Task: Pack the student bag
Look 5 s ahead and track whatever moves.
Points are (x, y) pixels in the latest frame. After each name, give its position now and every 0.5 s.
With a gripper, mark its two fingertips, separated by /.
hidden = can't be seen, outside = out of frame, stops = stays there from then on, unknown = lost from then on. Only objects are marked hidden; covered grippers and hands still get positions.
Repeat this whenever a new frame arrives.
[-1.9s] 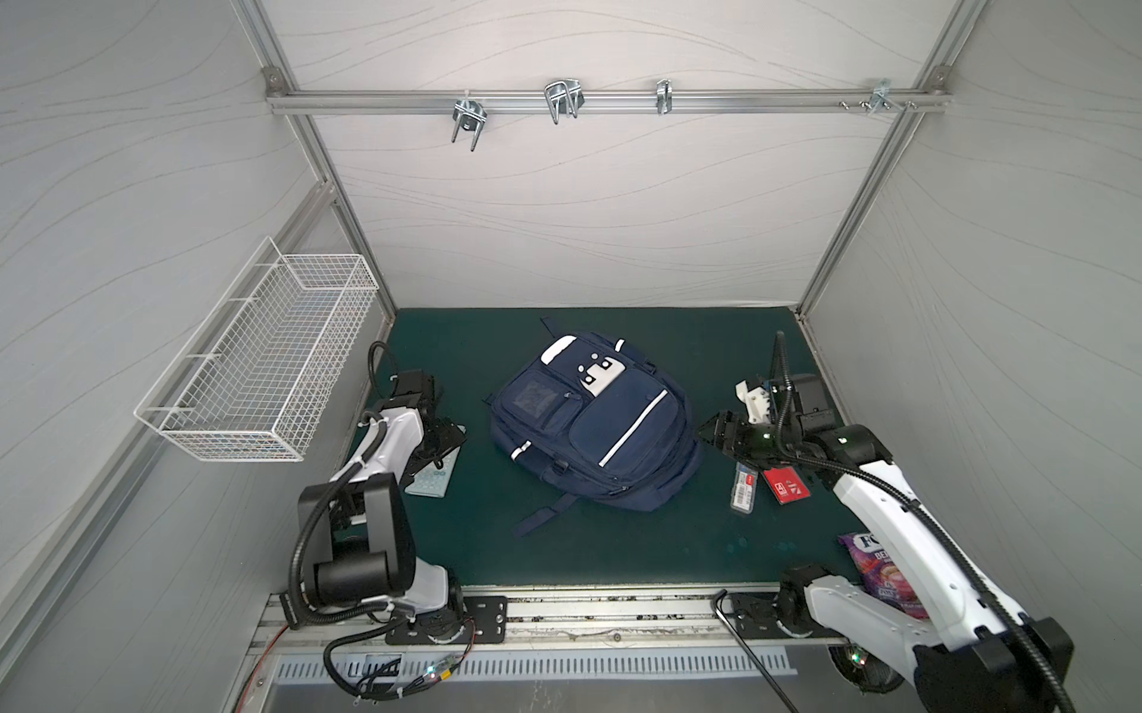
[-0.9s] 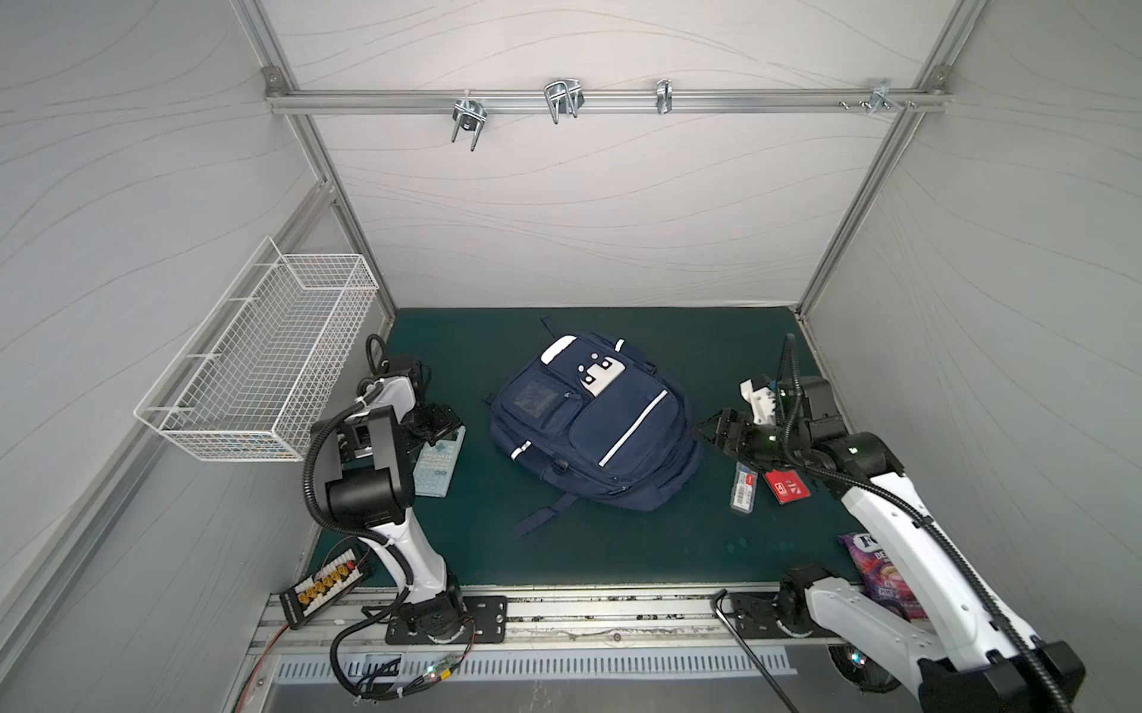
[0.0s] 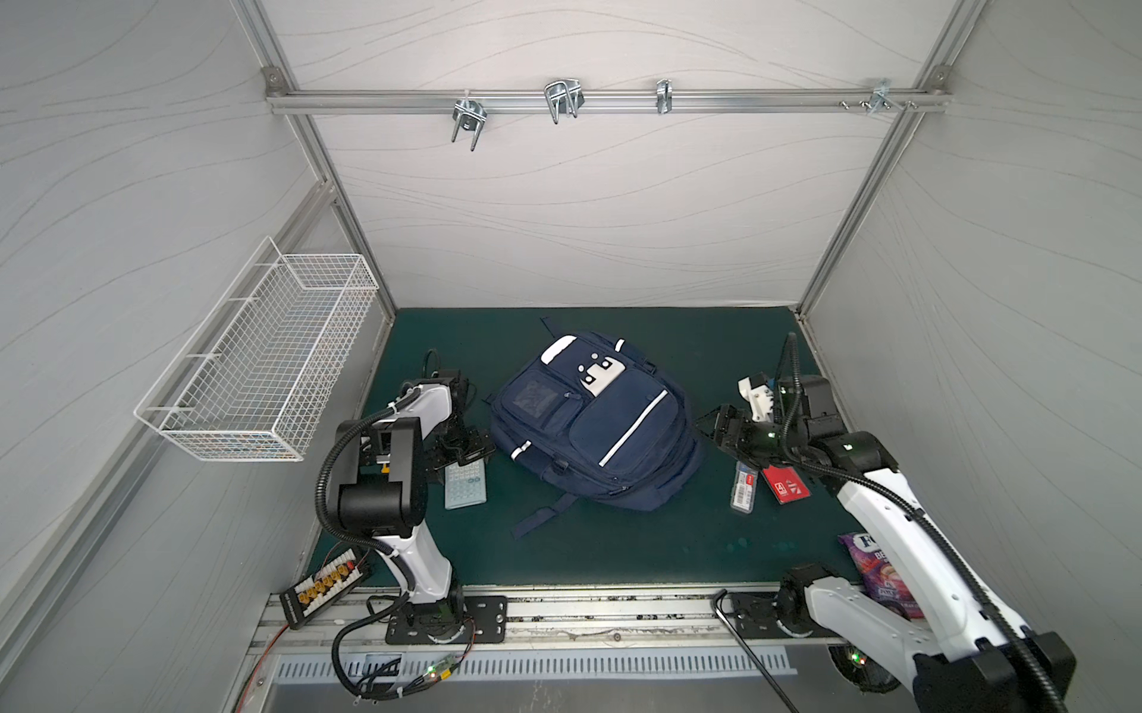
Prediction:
light blue calculator: (464, 469) (464, 471) (460, 472) (491, 390) (552, 405) (570, 410) (574, 411) (575, 413) (576, 414) (605, 419) (712, 392)
left gripper: (466, 462)/(487, 449) (466, 462)/(489, 449) (462, 465)/(485, 453) (484, 397)/(505, 380) (543, 405)/(564, 387) (561, 409)/(582, 391) (564, 413)/(585, 395) (565, 414)/(586, 396) (566, 414)/(587, 396) (578, 389)/(589, 374) (610, 424)/(612, 401)
right gripper: (696, 419)/(699, 435) (696, 419)/(699, 435) (703, 421)/(707, 435) (639, 410)/(642, 426) (605, 413)/(608, 429) (588, 415)/(591, 428) (585, 417)/(589, 428) (586, 419)/(590, 429) (587, 421)/(591, 430) (612, 421)/(616, 430) (716, 403)/(719, 412)

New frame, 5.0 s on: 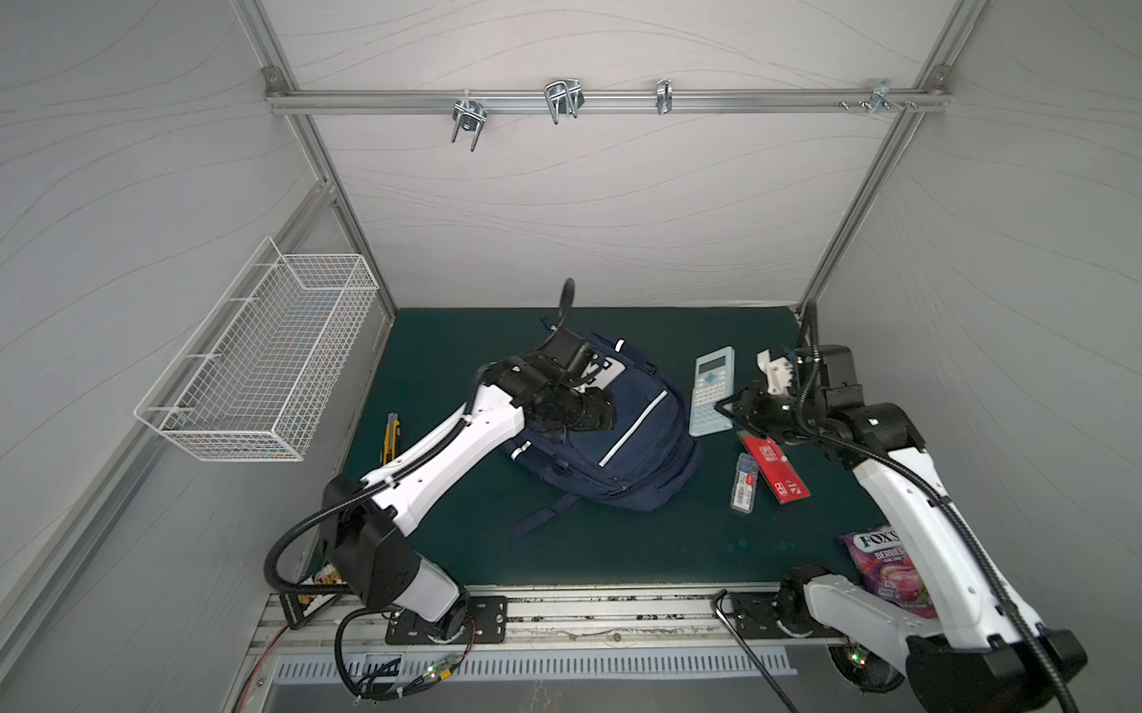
light blue calculator: (712, 392) (742, 419) (745, 426) (731, 427) (711, 430) (680, 435) (650, 441) (622, 441) (605, 438) hidden hidden
left gripper: (610, 424)/(612, 401) (683, 447)/(694, 428) (671, 451)/(680, 438) (627, 448)/(634, 437) (596, 445)/(603, 436) (586, 442)/(593, 433) (577, 440)/(584, 431) (573, 438)/(580, 429) (575, 436)/(582, 427) (579, 433)/(586, 424) (584, 430)/(589, 420)
right gripper: (716, 403)/(719, 412) (744, 430)/(748, 438) (747, 437)/(750, 446) (735, 437)/(739, 446) (716, 439)/(719, 447) (686, 443)/(689, 451) (655, 448)/(659, 456) (627, 446)/(631, 453) (610, 431)/(613, 440) (615, 433)/(618, 442) (646, 448)/(650, 461)

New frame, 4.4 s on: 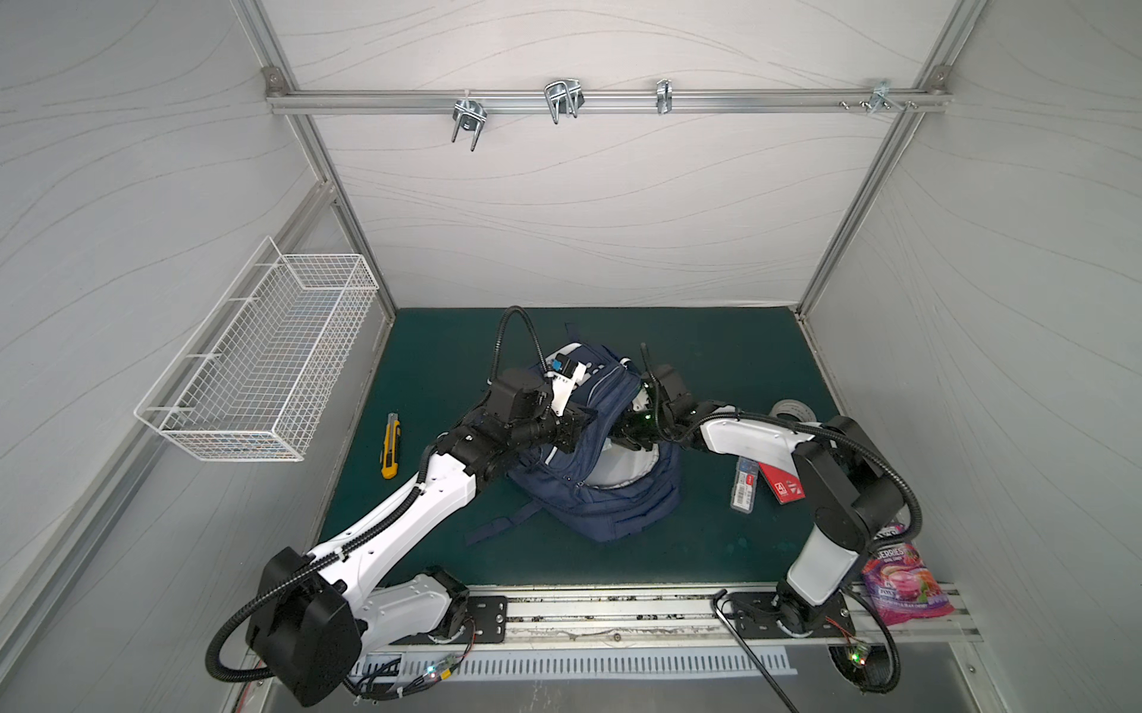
navy blue backpack: (591, 442) (591, 439) (591, 436) (588, 435) (585, 435) (586, 430) (590, 422) stops
left gripper: (578, 433)/(585, 424) (583, 431)/(589, 421) (588, 428)/(592, 418) (571, 451)/(576, 439) (556, 473)/(561, 460) (570, 463)/(574, 452) (581, 447)/(584, 438) (584, 434)/(587, 425) stops
right gripper: (608, 430)/(612, 438) (640, 445)/(644, 457) (672, 460)/(675, 476) (668, 467)/(673, 484) (654, 473)/(660, 491) (637, 478)/(643, 494) (619, 476)/(624, 489) (614, 472)/(619, 483) (616, 468)/(621, 479) (617, 465)/(622, 475) (626, 468)/(632, 479)

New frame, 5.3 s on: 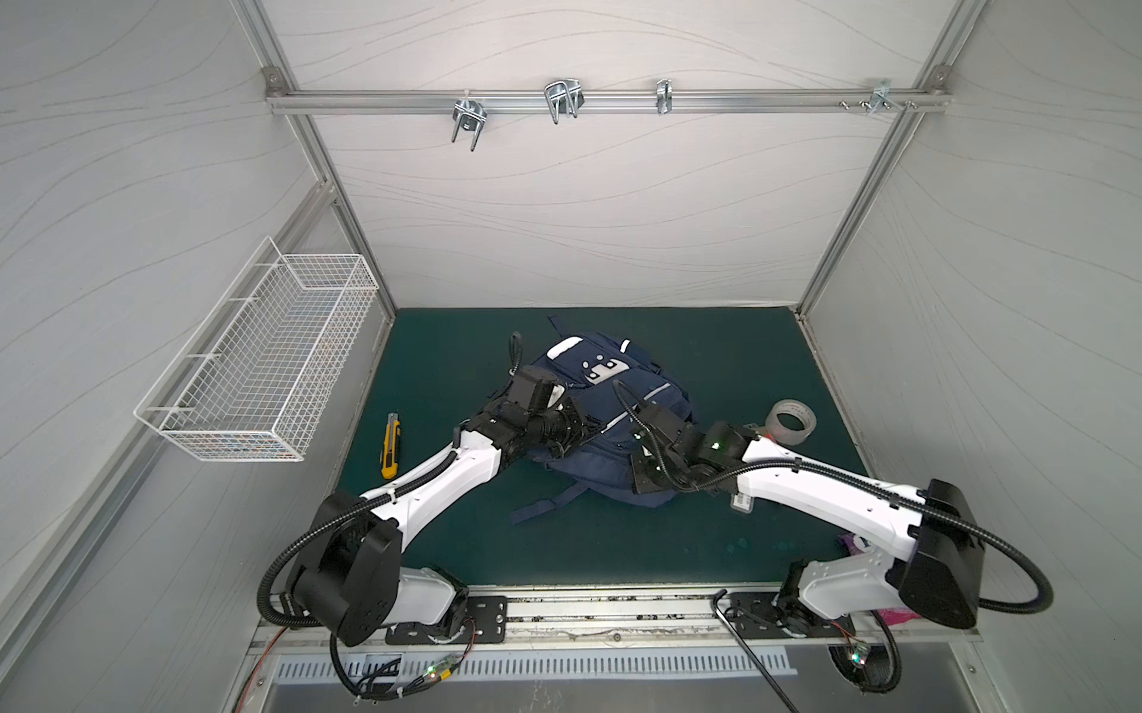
navy blue backpack: (598, 419) (601, 426) (601, 433) (593, 434) (586, 433) (574, 424) stops
left gripper: (589, 435)/(592, 426) (583, 431)/(589, 421) (559, 460)/(566, 442) (561, 459)/(570, 446) (553, 452)/(560, 441) (523, 437)/(529, 427) (508, 413)/(516, 398) (535, 452)/(545, 432) (551, 460)/(561, 438) (564, 458)/(571, 449) (539, 451)/(546, 441)
right gripper: (633, 472)/(639, 483) (646, 478)/(651, 488) (617, 474)/(623, 485) (607, 472)/(612, 483) (611, 471)/(617, 482) (627, 453)/(632, 464) (628, 458)/(633, 469) (599, 458)/(605, 469) (594, 454)/(600, 465) (597, 453)/(602, 464) (612, 456)/(617, 467)

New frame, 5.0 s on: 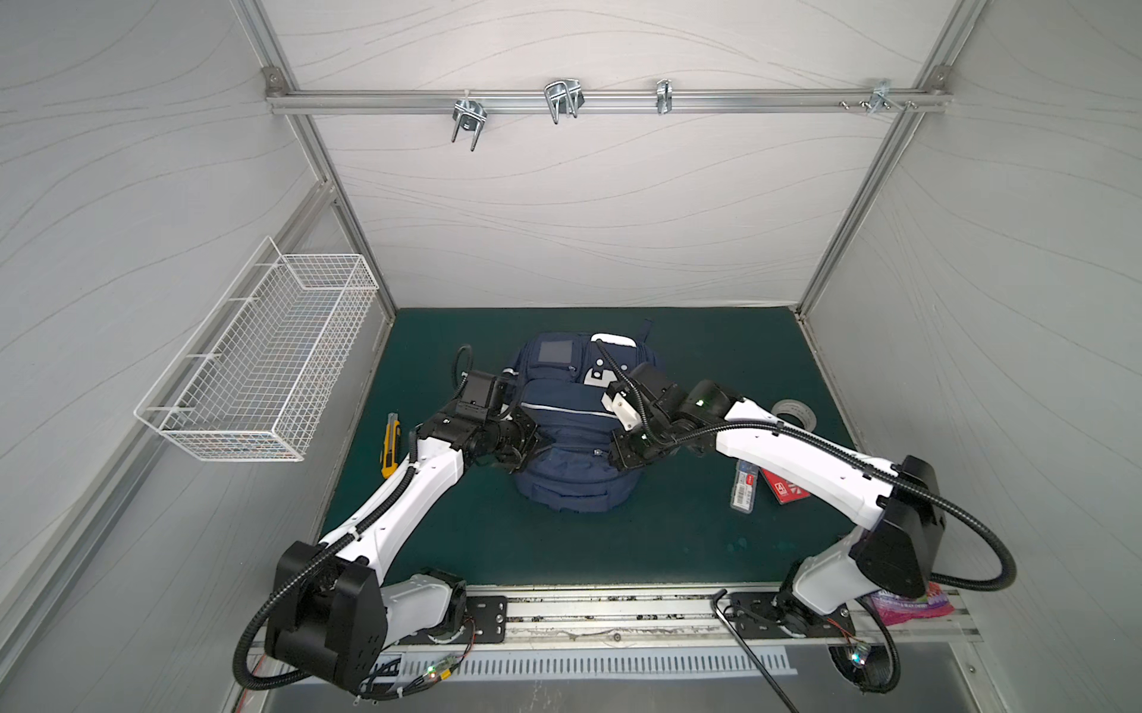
left gripper: (539, 451)/(546, 442) (534, 446)/(544, 427) (557, 459)/(564, 443) (559, 458)/(566, 444) (561, 455)/(568, 444) (562, 455)/(569, 444) (562, 459)/(569, 449) (561, 459)/(568, 448) (559, 458)/(566, 447) (557, 460)/(564, 449) (548, 467)/(557, 453)
right gripper: (612, 456)/(617, 467) (610, 456)/(616, 467) (592, 458)/(599, 470) (592, 458)/(599, 471) (630, 450)/(636, 462) (651, 426)/(655, 438) (653, 416)/(657, 426) (652, 413)/(655, 424) (650, 410)/(653, 421) (651, 407)/(655, 417) (665, 395)/(668, 409)

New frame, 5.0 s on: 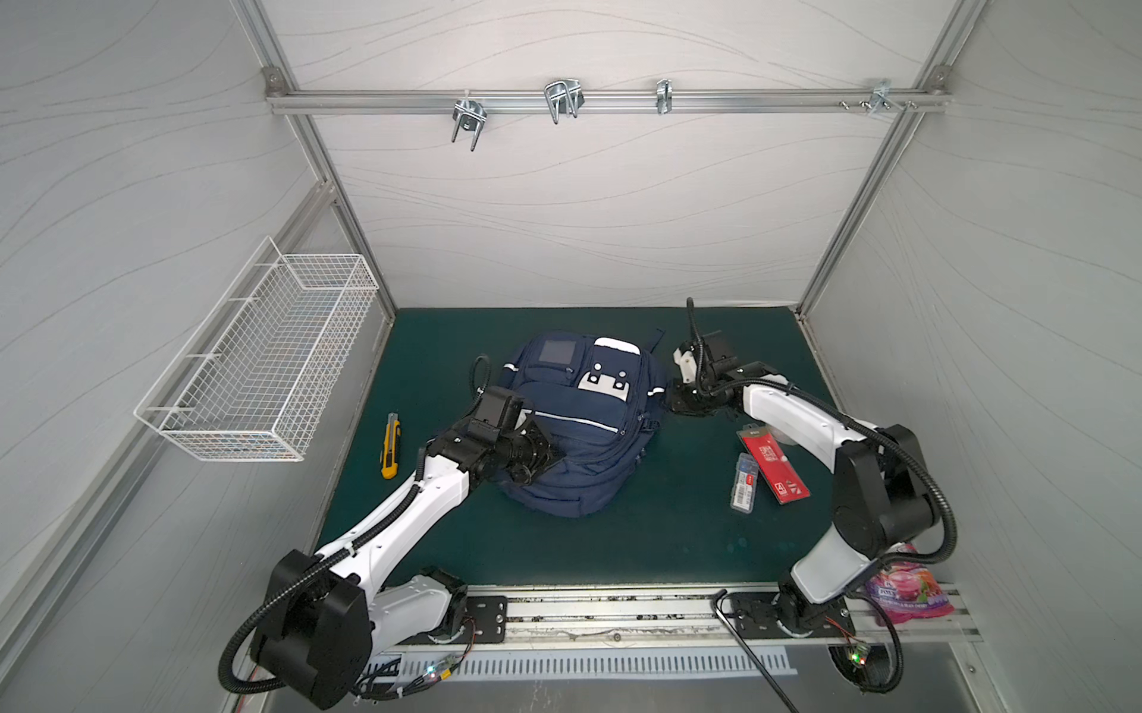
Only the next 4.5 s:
left gripper: (548, 467)/(557, 453) (555, 455)/(567, 434) (560, 444)/(574, 421) (565, 436)/(575, 418) (569, 428)/(577, 415) (572, 424)/(579, 413) (573, 423)/(580, 412) (573, 422)/(580, 412) (573, 422)/(580, 412) (553, 425)/(567, 397)
right gripper: (666, 394)/(669, 408) (664, 397)/(668, 414) (659, 401)/(662, 417) (646, 404)/(650, 417) (633, 407)/(637, 417) (626, 409)/(630, 418) (623, 410)/(627, 419) (624, 413)/(628, 422) (625, 418)/(628, 427) (627, 433)/(632, 443)

